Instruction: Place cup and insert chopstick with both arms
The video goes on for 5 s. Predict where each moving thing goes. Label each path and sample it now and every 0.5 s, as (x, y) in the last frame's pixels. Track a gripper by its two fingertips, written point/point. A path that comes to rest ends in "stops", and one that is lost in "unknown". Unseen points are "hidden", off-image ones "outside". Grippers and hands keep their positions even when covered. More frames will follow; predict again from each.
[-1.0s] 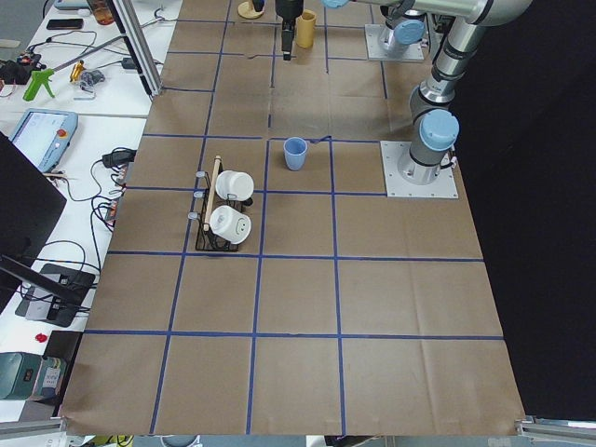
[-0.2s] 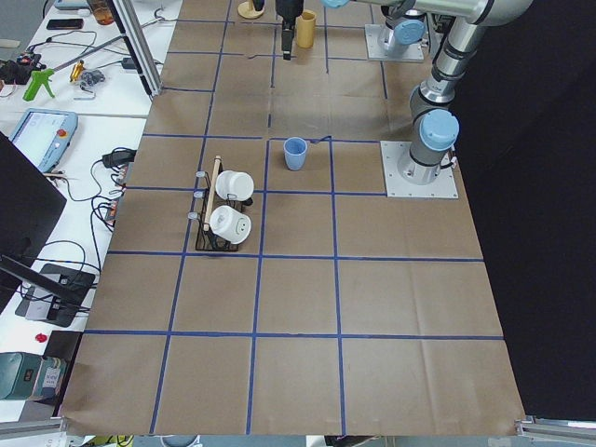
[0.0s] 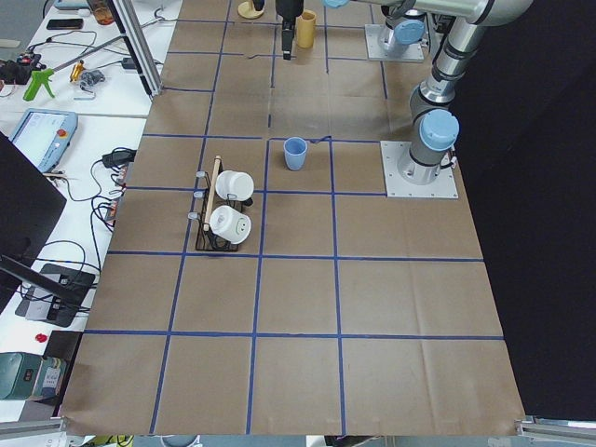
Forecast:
light blue cup: (295, 154) (295, 154) (295, 154) (295, 154) (296, 154) (297, 153) (296, 147) (286, 121) (276, 96) (271, 83) (270, 83)
right gripper: (287, 61)/(287, 56) (285, 76)/(285, 71) (283, 92)/(283, 86) (287, 116)/(287, 110) (293, 138)/(293, 133) (296, 142)/(296, 138) (296, 139)/(296, 135) (286, 113)/(286, 110) (276, 87)/(276, 84) (271, 73)/(271, 70) (270, 71)/(270, 68)

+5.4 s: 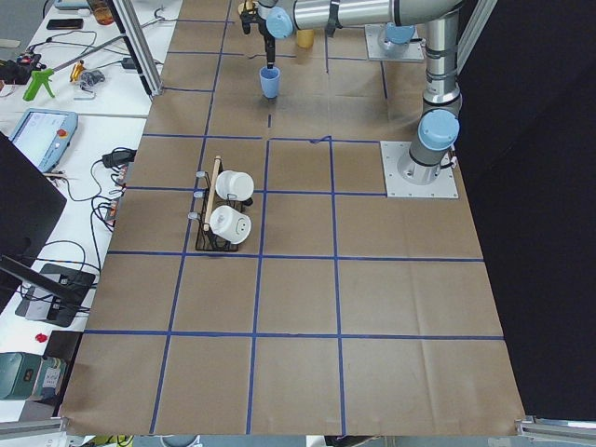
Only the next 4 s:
pink chopstick: hidden hidden hidden (259, 40) (260, 56) (263, 68) stops
right gripper: (270, 70)/(270, 65) (276, 65)/(276, 60) (281, 60)/(281, 55) (286, 55)/(286, 51) (289, 55)/(289, 50) stops
left gripper: outside outside outside (248, 17)/(248, 16) (249, 33)/(248, 31) (251, 44)/(250, 42) (249, 38)/(248, 34) (247, 31)/(245, 26) outside

